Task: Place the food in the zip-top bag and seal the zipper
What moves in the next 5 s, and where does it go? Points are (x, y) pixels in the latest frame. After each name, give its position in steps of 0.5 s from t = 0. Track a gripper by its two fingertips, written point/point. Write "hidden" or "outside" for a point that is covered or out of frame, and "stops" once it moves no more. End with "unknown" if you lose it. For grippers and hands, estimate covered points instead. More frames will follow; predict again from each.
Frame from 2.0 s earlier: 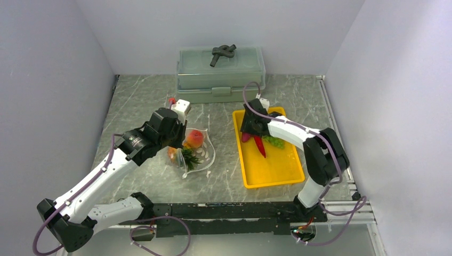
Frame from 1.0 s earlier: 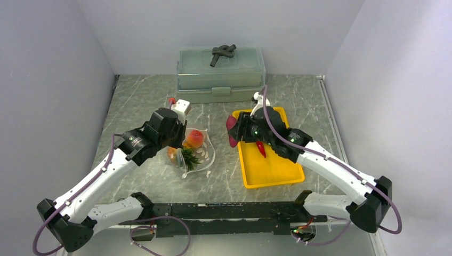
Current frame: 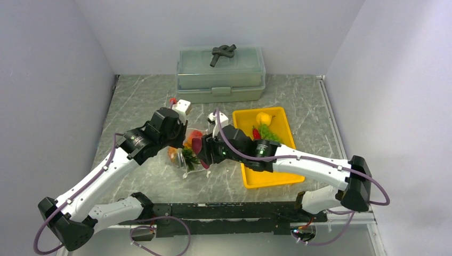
purple sweet potato: (201, 152) (196, 144) (198, 146) stops
robot's right gripper: (199, 155)/(208, 150) (195, 147)/(205, 143) (197, 142)/(208, 138) (196, 140)/(213, 134) (200, 135)/(218, 130) (223, 132)/(242, 129) (247, 123)/(268, 124) (256, 123)/(278, 125) (258, 117)/(278, 120) (256, 116)/(274, 119) (254, 117)/(272, 120)

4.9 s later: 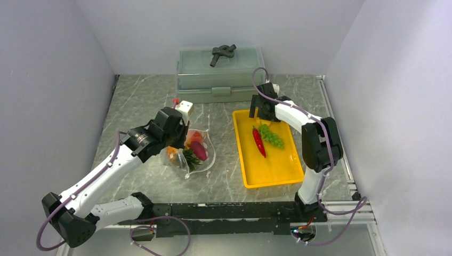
yellow pear: (264, 119) (264, 119) (265, 119) (266, 116) (258, 115) (245, 120) (237, 129) (220, 146) (207, 154) (199, 152) (193, 147)
robot's right gripper: (254, 117)/(272, 120) (255, 118)/(271, 121) (257, 118)/(270, 121) (260, 112)/(273, 115) (250, 114)/(264, 115) (240, 123)/(255, 121) (234, 133)/(246, 127) (219, 154)/(228, 143) (205, 163)/(213, 151) (199, 160)/(207, 148) (192, 152)/(203, 142)

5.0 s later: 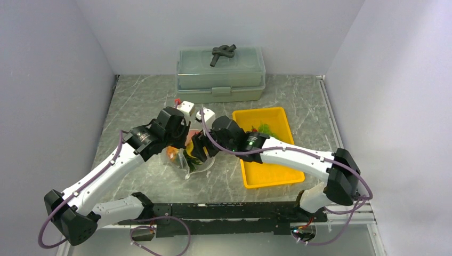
clear zip-top bag: (189, 151) (189, 151) (189, 149) (188, 149) (188, 150) (187, 150) (187, 149) (193, 144) (200, 136) (205, 136) (205, 133)
purple sweet potato: hidden (199, 149) (198, 146) (198, 148) (198, 149) (198, 150) (198, 149) (200, 143) (206, 134) (212, 130) (210, 125)
yellow pear: (193, 148) (192, 140) (193, 139) (194, 139) (195, 139) (196, 139) (195, 139) (198, 130) (201, 121) (204, 128) (197, 126)
toy pineapple: (182, 154) (182, 154) (181, 153) (180, 154) (180, 154) (179, 155) (179, 155) (187, 152) (197, 147) (205, 149) (201, 143)
robot's left gripper: (186, 139)/(186, 139) (185, 139)/(185, 139) (185, 139)/(185, 139) (185, 139)/(185, 139) (185, 139)/(185, 139) (185, 139)/(185, 139) (185, 139)/(185, 139) (184, 138)/(184, 138) (185, 123)/(185, 123) (190, 129)/(190, 129) (183, 119)/(183, 119)
robot's right gripper: (192, 153)/(203, 143) (191, 144)/(204, 138) (188, 139)/(207, 134) (196, 135)/(215, 131) (208, 145)/(225, 144) (208, 153)/(219, 154) (210, 155)/(212, 155) (211, 144)/(211, 144) (213, 128)/(213, 128) (217, 132)/(217, 132) (227, 125)/(228, 125)

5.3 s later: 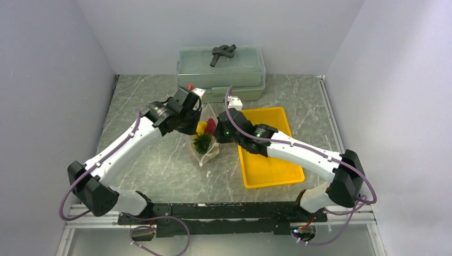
clear zip-top bag: (206, 136) (202, 134) (197, 134) (190, 140) (189, 143) stops
purple sweet potato: (210, 127) (206, 129) (202, 132) (197, 138) (197, 142) (198, 146) stops
yellow pear: (201, 128) (197, 128) (193, 129) (192, 129) (192, 132) (194, 133) stops
toy pineapple: (203, 145) (199, 145) (194, 145) (183, 146) (181, 147) stops
robot's left gripper: (195, 131)/(195, 131) (190, 121)/(190, 121) (183, 119)/(183, 119) (185, 129)/(185, 129) (188, 130)/(188, 130) (187, 132)/(187, 132) stops
robot's right gripper: (214, 133)/(214, 133) (213, 123)/(214, 123) (207, 131)/(207, 131) (204, 139)/(204, 139) (213, 148)/(216, 148) (220, 141)/(232, 141) (243, 130)/(259, 131) (258, 130)/(276, 132) (261, 135)/(279, 136) (262, 136)/(279, 137) (262, 130)/(277, 130)

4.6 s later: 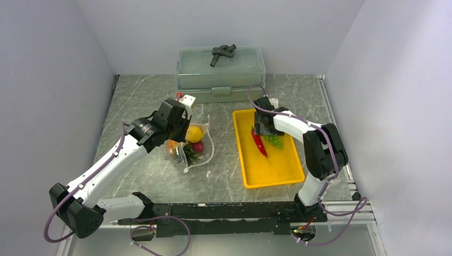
green grape bunch: (271, 136) (271, 136) (271, 136) (271, 129) (265, 121) (248, 120) (225, 127) (206, 135) (201, 140) (198, 143) (197, 143)
robot's right gripper: (262, 134)/(278, 134) (262, 131)/(277, 131) (268, 129)/(271, 129) (271, 119)/(274, 120) (266, 114)/(269, 115) (245, 116)/(248, 115) (222, 125)/(224, 124) (204, 132)/(206, 130) (199, 141)/(202, 139) (195, 143)/(197, 141) (193, 140)/(195, 139)

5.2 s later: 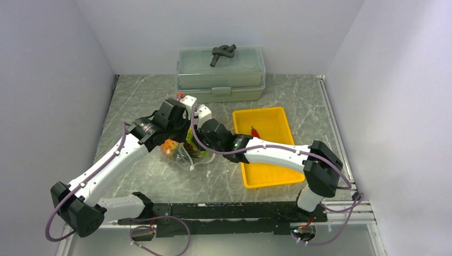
purple sweet potato: (191, 147) (192, 147) (192, 147) hidden hidden (194, 146) (194, 146) (193, 146) (193, 143) (201, 142) (202, 146)
toy pineapple: (176, 151) (176, 151) (175, 151) (174, 151) (172, 151) (172, 151) (172, 151) (173, 150) (177, 149) (186, 147) (183, 153)
robot's left gripper: (187, 135)/(187, 135) (186, 135)/(186, 135) (185, 135)/(185, 135) (186, 135)/(186, 135) (186, 136)/(186, 136) (186, 136)/(186, 136) (186, 136)/(186, 136) (187, 136)/(187, 136) (186, 134)/(186, 134) (180, 125)/(180, 125) (183, 131)/(183, 131)
robot's right gripper: (193, 139)/(195, 138) (194, 137)/(197, 136) (193, 140)/(196, 139) (190, 144)/(208, 134) (192, 135)/(211, 128) (203, 141)/(216, 138) (201, 148)/(211, 146) (207, 151)/(209, 151) (207, 142)/(207, 142) (212, 140)/(212, 140) (215, 145)/(225, 143)

